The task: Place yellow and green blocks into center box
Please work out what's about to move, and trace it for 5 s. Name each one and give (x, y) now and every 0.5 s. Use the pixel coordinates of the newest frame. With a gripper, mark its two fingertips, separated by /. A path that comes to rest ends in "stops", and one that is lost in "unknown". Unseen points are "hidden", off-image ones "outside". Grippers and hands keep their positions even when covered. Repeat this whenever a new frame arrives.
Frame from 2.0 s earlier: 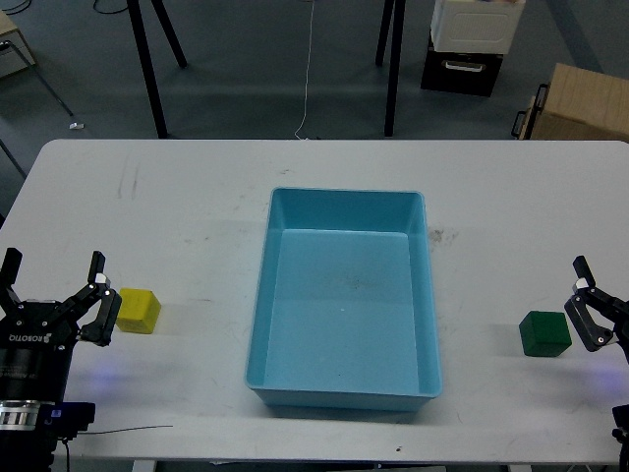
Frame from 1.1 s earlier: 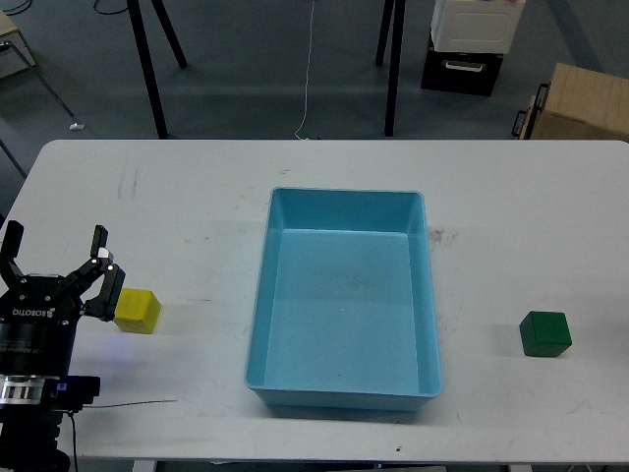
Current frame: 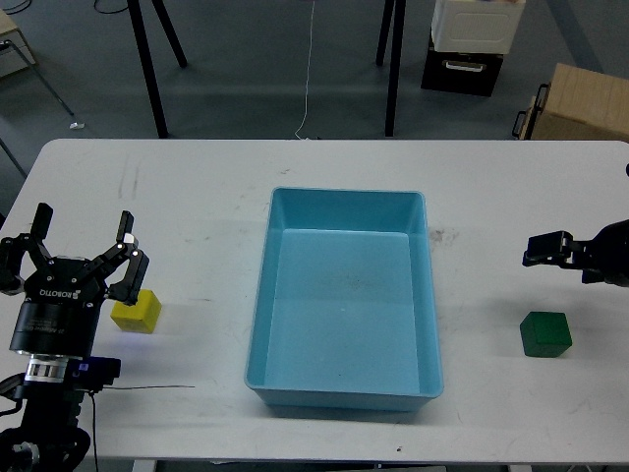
green block: (545, 333) (545, 333) (541, 323) (502, 282) (388, 303) (346, 311) (341, 318) stops
robot's left gripper: (54, 206)/(130, 215) (55, 209)/(130, 218) (56, 213)/(130, 222) (55, 214)/(129, 222) (58, 215)/(131, 223) (58, 217)/(131, 225) (59, 211)/(133, 220) (60, 207)/(134, 217) (44, 187)/(121, 195) outside/(37, 159) outside
robot's right gripper: (528, 241)/(579, 264) (517, 323)/(573, 326) (534, 330)/(534, 330) (495, 246)/(495, 246) (343, 290)/(351, 289) (319, 294)/(374, 289) (308, 133)/(355, 169) outside/(457, 43) outside outside outside

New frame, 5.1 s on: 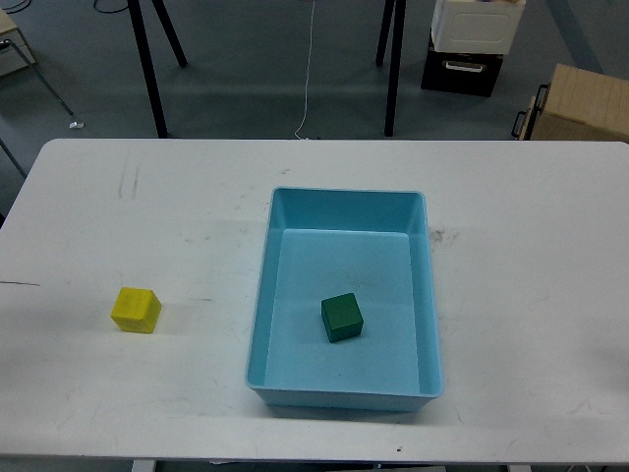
yellow block: (136, 311) (136, 311) (136, 311) (136, 311) (136, 311) (138, 311) (154, 289) (239, 211) (282, 248) (325, 286) (339, 303)
robot's left gripper: outside (155, 48)/(177, 121) (228, 183)/(180, 198) (174, 285)/(123, 278) (163, 293)/(113, 285) (160, 303)/(134, 299) (138, 304)/(138, 304) (241, 197)/(241, 197) (333, 241)/(333, 241) (361, 286)/(339, 272) (359, 295)/(321, 273)

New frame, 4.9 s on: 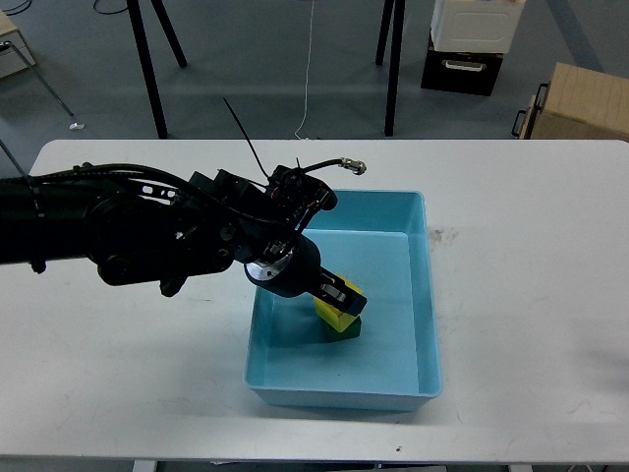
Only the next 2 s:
robot's left gripper: (360, 300)/(324, 279) (367, 249)/(325, 234) outside/(327, 43) outside/(55, 20) (4, 219)/(90, 239)
robot's right gripper: outside outside outside outside/(603, 241) outside/(598, 280)

